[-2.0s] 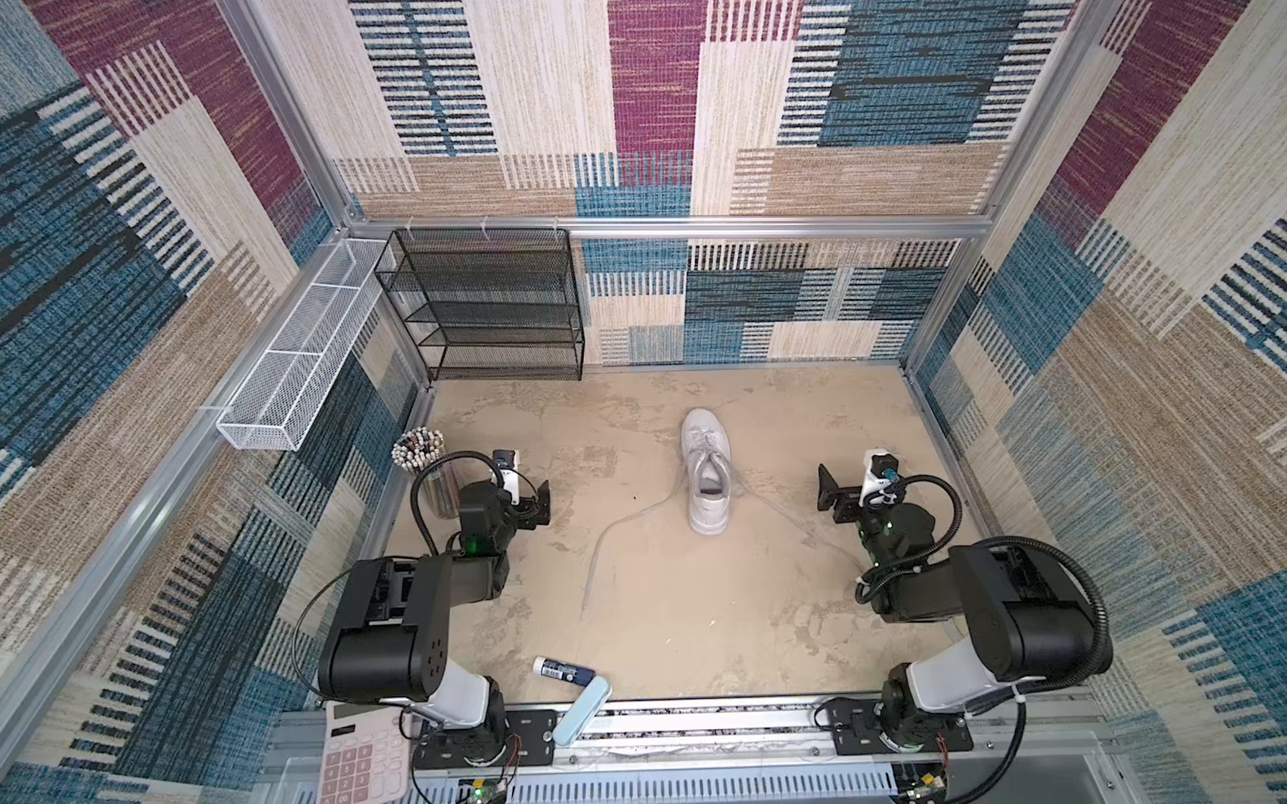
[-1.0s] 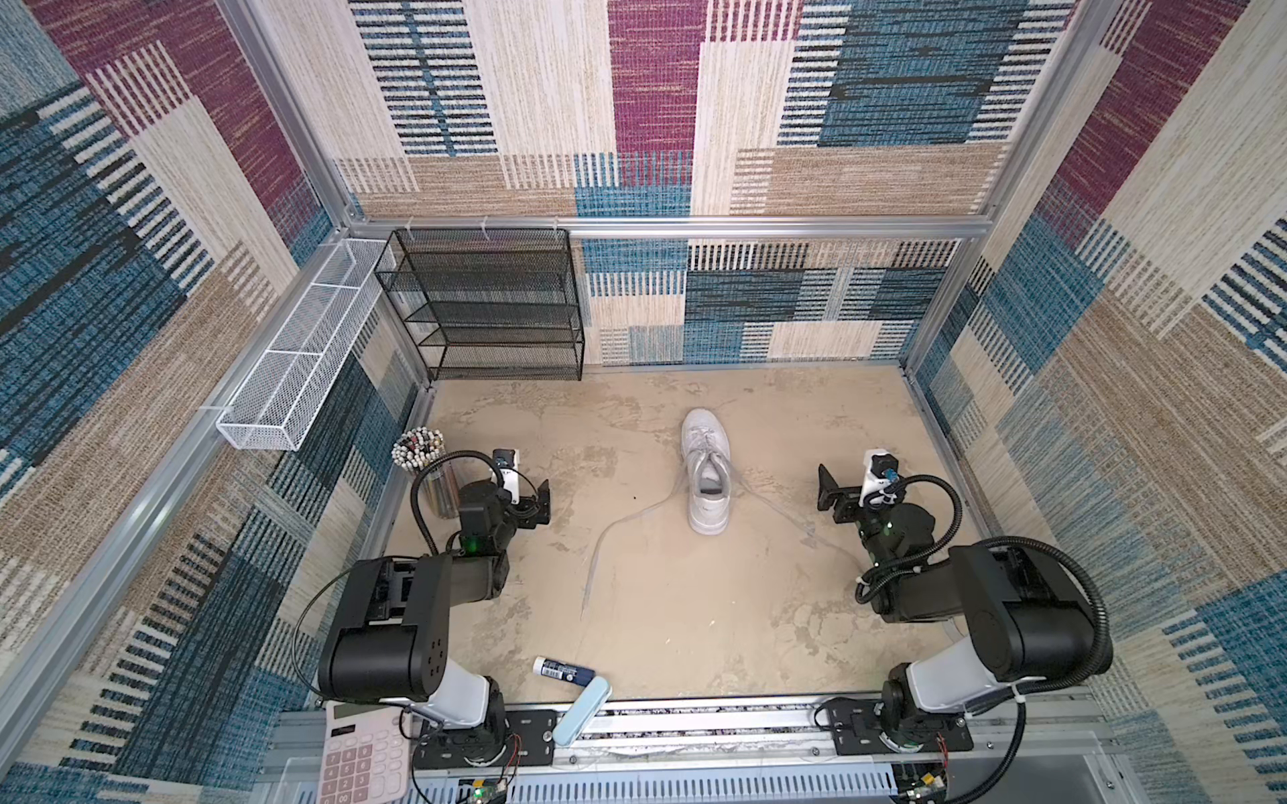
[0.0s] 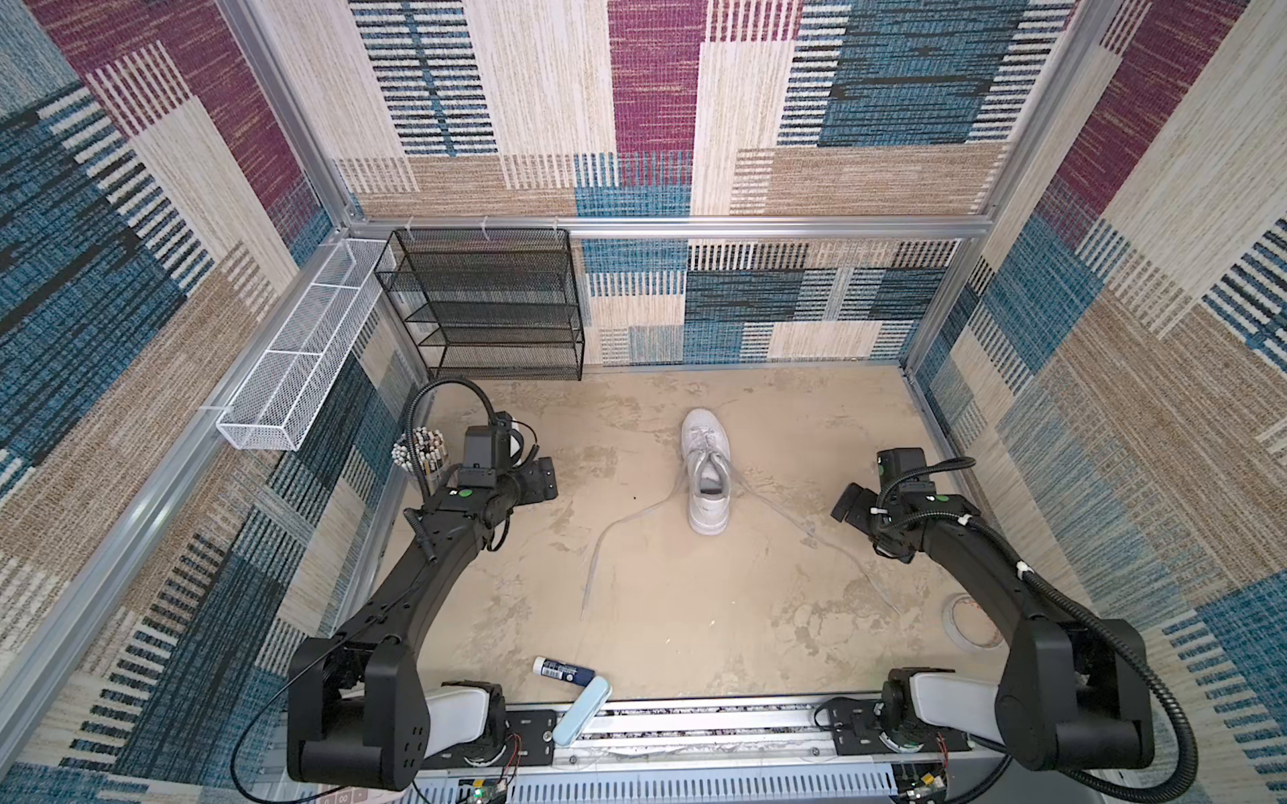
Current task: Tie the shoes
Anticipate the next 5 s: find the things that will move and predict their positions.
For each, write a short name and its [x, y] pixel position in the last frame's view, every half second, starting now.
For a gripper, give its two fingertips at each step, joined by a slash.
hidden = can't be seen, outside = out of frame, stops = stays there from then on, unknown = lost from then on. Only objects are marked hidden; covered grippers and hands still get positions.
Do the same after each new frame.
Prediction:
robot's left gripper: [507, 480]/[551, 472] [523, 506]/[565, 497] [533, 509]/[573, 501] [539, 513]/[579, 504] [548, 506]/[587, 497] [553, 509]/[591, 500] [550, 528]/[588, 518] [551, 526]/[589, 516] [545, 538]/[584, 529] [544, 547]/[580, 538] [554, 558]/[586, 553]
robot's right gripper: [840, 510]/[885, 539] [843, 544]/[870, 561] [846, 555]/[868, 567] [854, 559]/[856, 560] [808, 465]/[809, 465] [697, 415]/[697, 416] [683, 366]/[683, 367] [737, 315]/[738, 316] [652, 361]/[653, 361] [611, 421]/[613, 422] [620, 404]/[651, 416]

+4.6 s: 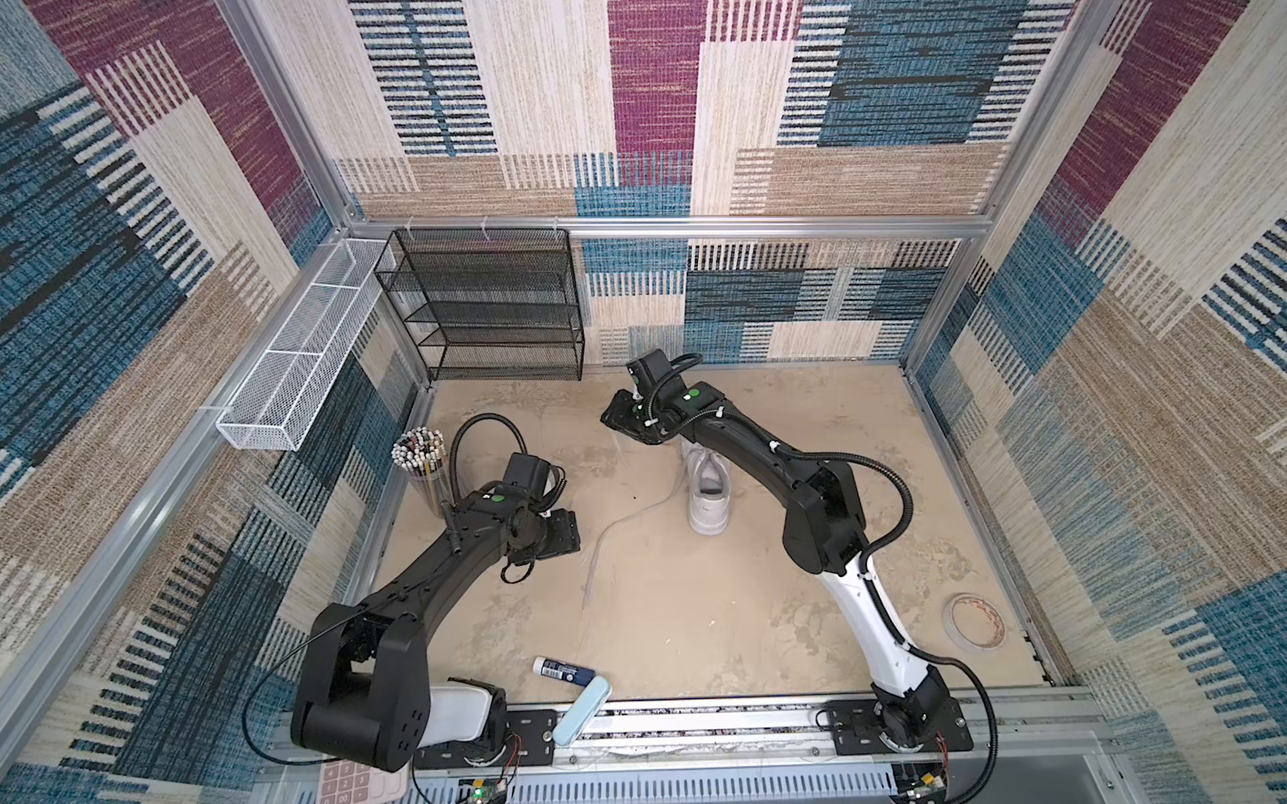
robot's left gripper: [545, 550]/[578, 541] [560, 559]/[592, 555] [584, 559]/[597, 559] [604, 542]/[604, 542] [666, 395]/[666, 395] [746, 382]/[746, 382] [786, 405]/[786, 405] [786, 428]/[786, 428] [787, 425]/[787, 425] stops
robot's right gripper: [602, 418]/[619, 426] [646, 400]/[677, 413] [727, 413]/[758, 427] [757, 427]/[788, 442] [795, 429]/[825, 447] [809, 434]/[839, 452] [814, 438]/[845, 455] [797, 451]/[828, 460] [781, 463]/[808, 458] [772, 451]/[790, 444] [769, 451]/[776, 449]

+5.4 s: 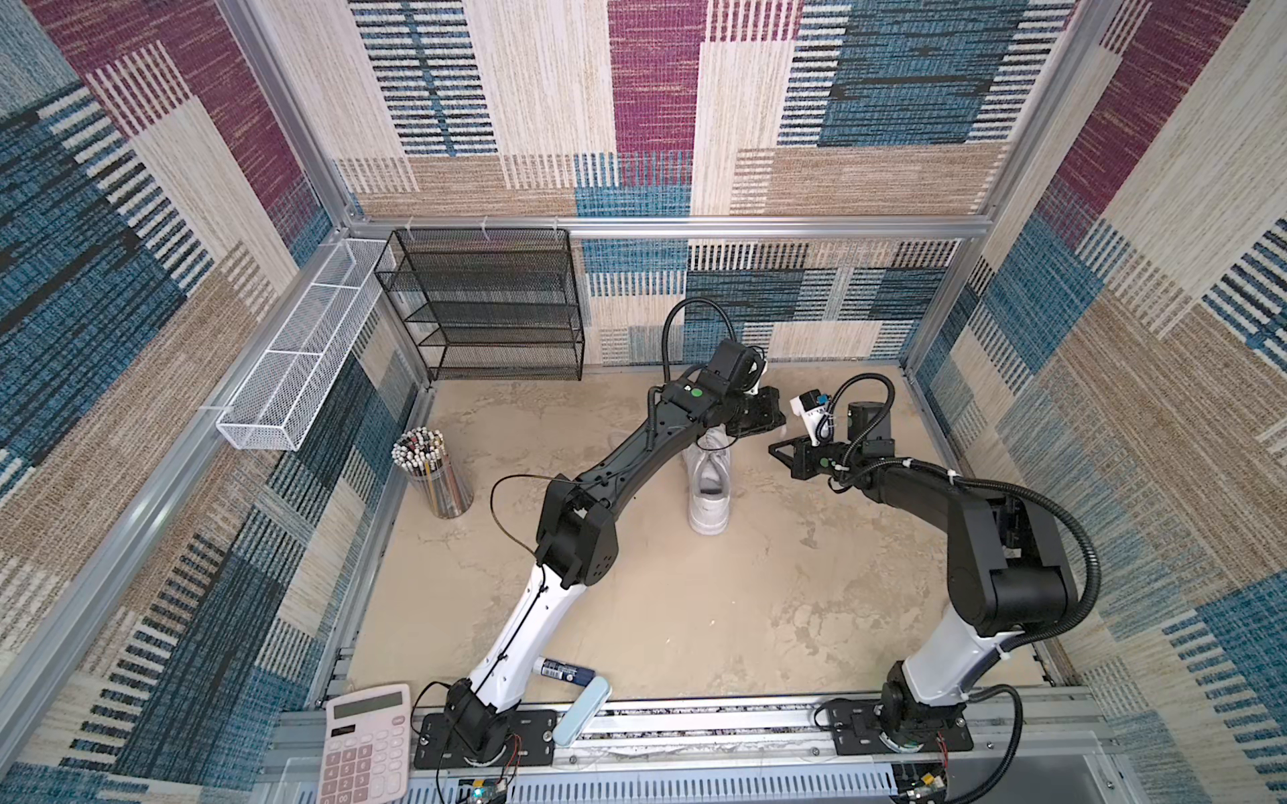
robot's left gripper: [785, 420]/[786, 420] [738, 401]/[757, 396] [713, 419]/[724, 418] [707, 436]/[720, 435] [711, 441]/[728, 439] [711, 443]/[729, 440] [708, 444]/[728, 441] [705, 444]/[724, 441] [698, 430]/[719, 426] [670, 455]/[695, 446] [690, 447]/[712, 436]
robot's right gripper: [770, 449]/[770, 449] [764, 445]/[764, 445] [750, 437]/[751, 437] [748, 439]/[748, 439] [739, 437]/[739, 437] [731, 437]/[731, 437] [725, 443]/[725, 444] [720, 450]/[720, 450] [717, 440]/[717, 441] [716, 448]/[716, 448] [716, 460]/[716, 461]

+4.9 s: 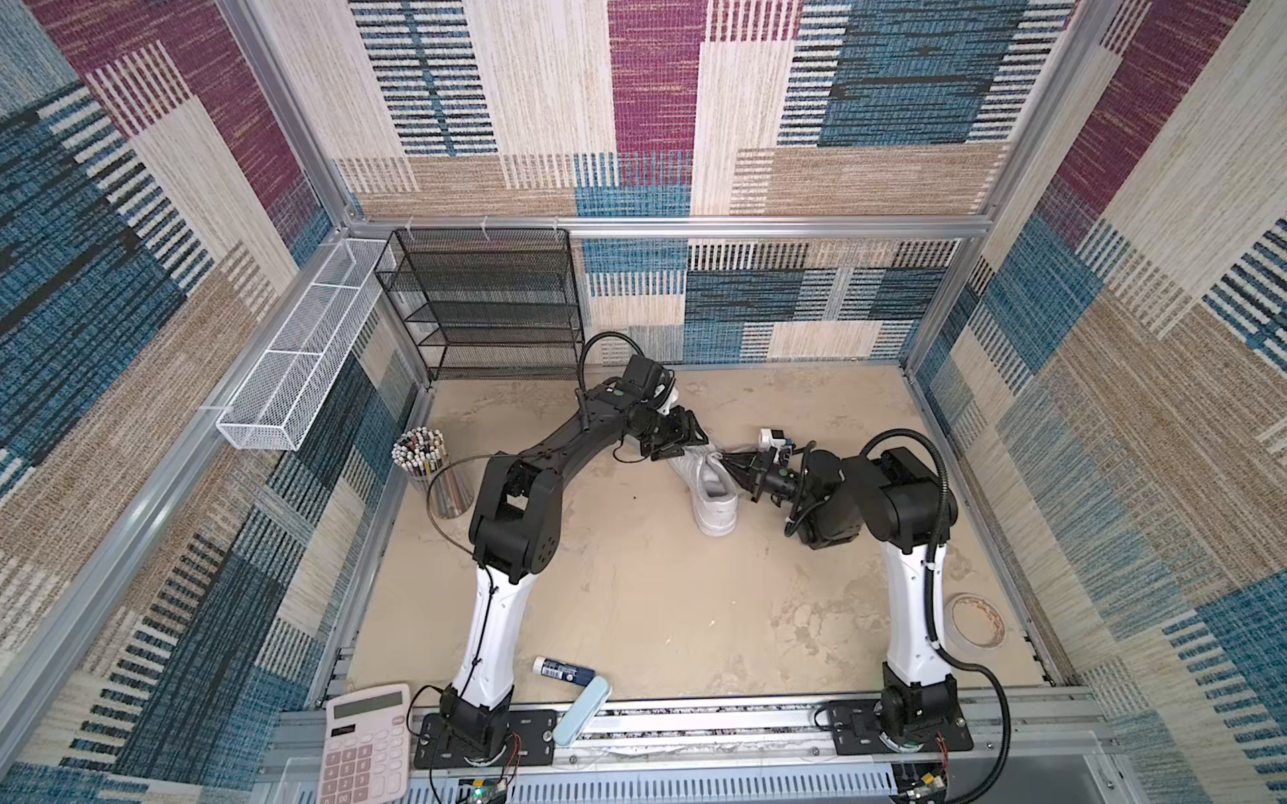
robot's left gripper: [686, 452]/[708, 441] [694, 443]/[716, 432] [670, 425]/[694, 417] [682, 426]/[703, 420] [683, 434]/[702, 429] [685, 439]/[704, 435] [688, 440]/[704, 436] [693, 446]/[708, 442] stops

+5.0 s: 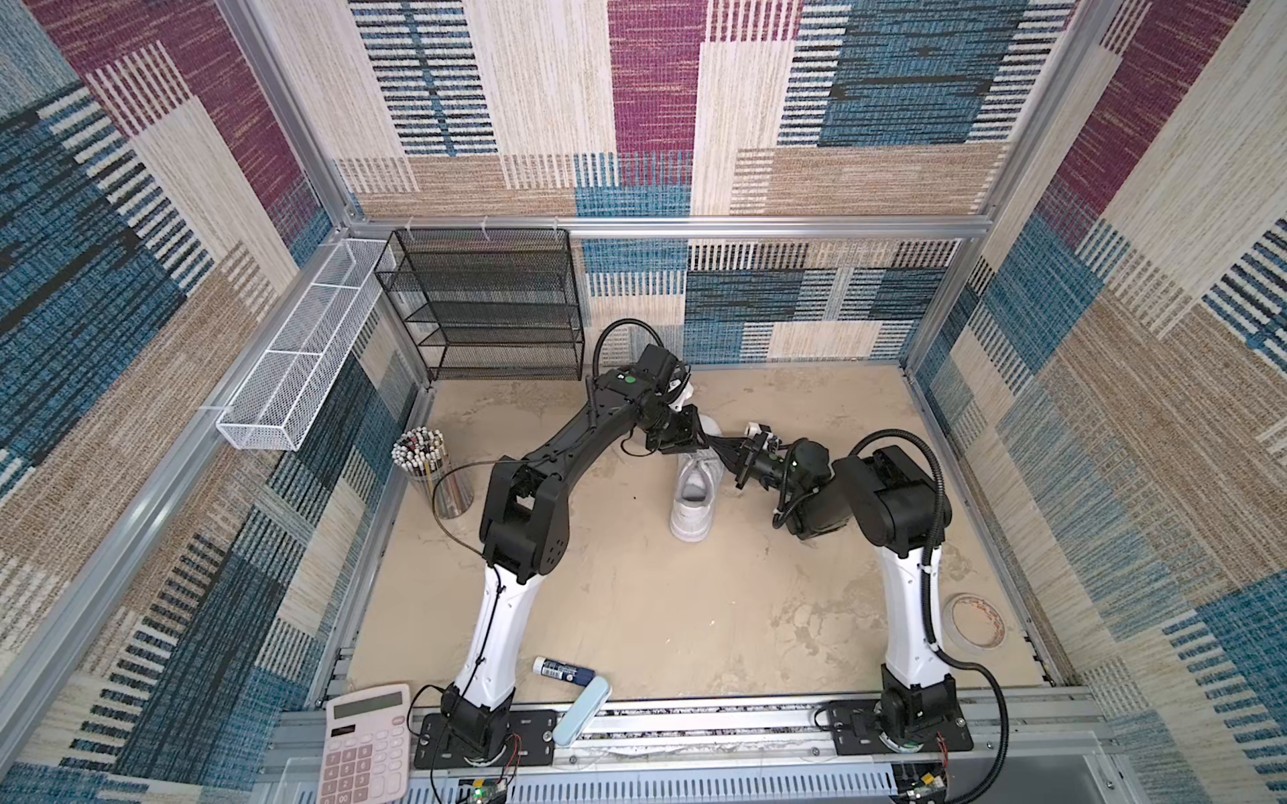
robot's left gripper: [697, 449]/[709, 446] [705, 447]/[706, 447] [702, 446]/[702, 446] [702, 441]/[702, 441] [704, 441]/[704, 441] [695, 458]/[695, 458] [687, 457]/[687, 457] [709, 387]/[709, 387] [721, 381]/[721, 381] [691, 386]/[711, 377] [633, 421]/[655, 414]
robot's right gripper: [707, 438]/[707, 439] [707, 438]/[707, 439] [712, 434]/[706, 449] [712, 436]/[707, 450] [708, 441]/[707, 442] [708, 443]/[708, 444] [713, 436]/[710, 446] [733, 408]/[742, 414] [711, 400]/[724, 394] [717, 400]/[718, 399] [724, 411]/[725, 411]

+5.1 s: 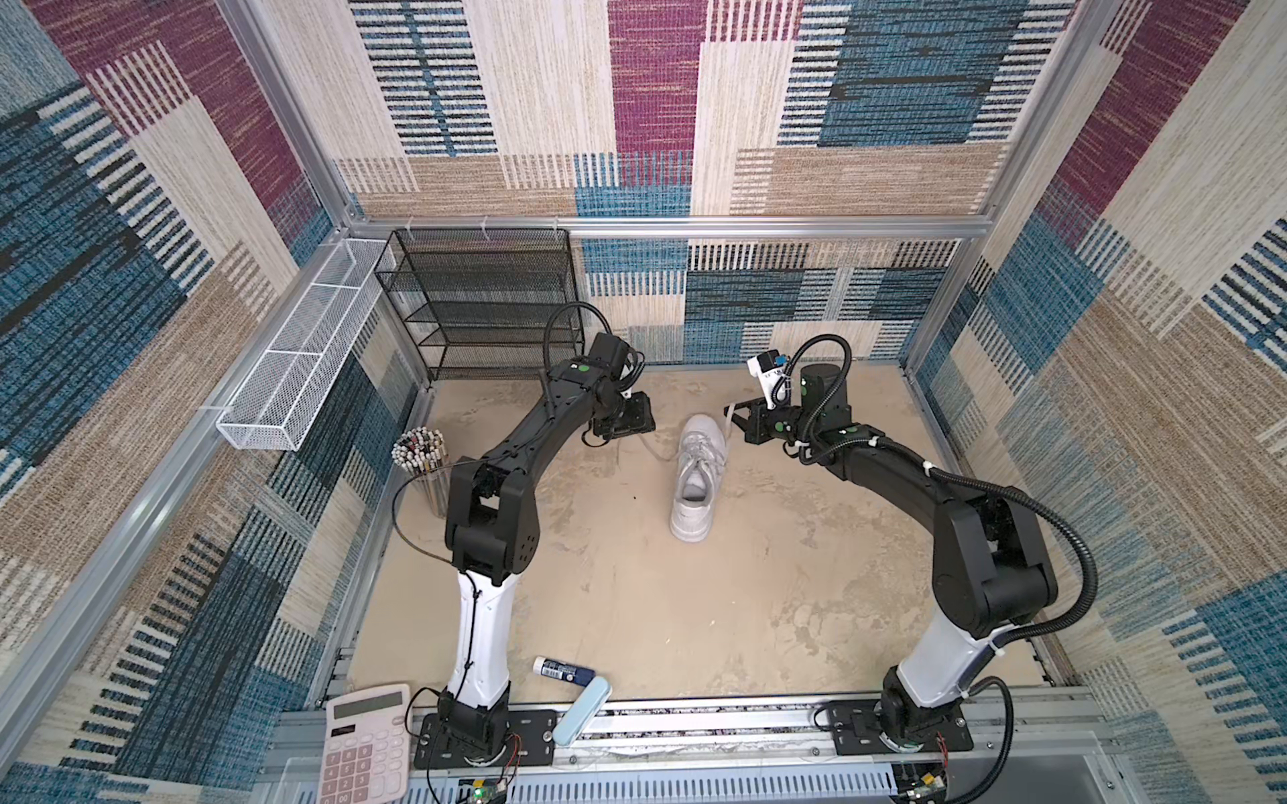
robot's left gripper: [633, 432]/[655, 427] [631, 438]/[650, 438] [639, 438]/[653, 439] [639, 439]/[639, 439] [569, 388]/[569, 388] [544, 398]/[544, 398] [564, 402]/[564, 402] [547, 416]/[547, 416] [534, 403]/[534, 403] [538, 401]/[538, 401] [537, 392]/[537, 392]
robot's right gripper: [725, 411]/[726, 411] [729, 411]/[730, 410] [732, 413]/[732, 413] [743, 418]/[743, 418] [791, 429]/[792, 429] [868, 435]/[869, 435] [917, 456]/[918, 457] [905, 491]/[906, 492] [909, 485]/[910, 486] [912, 464]/[913, 464] [911, 459]/[912, 459]

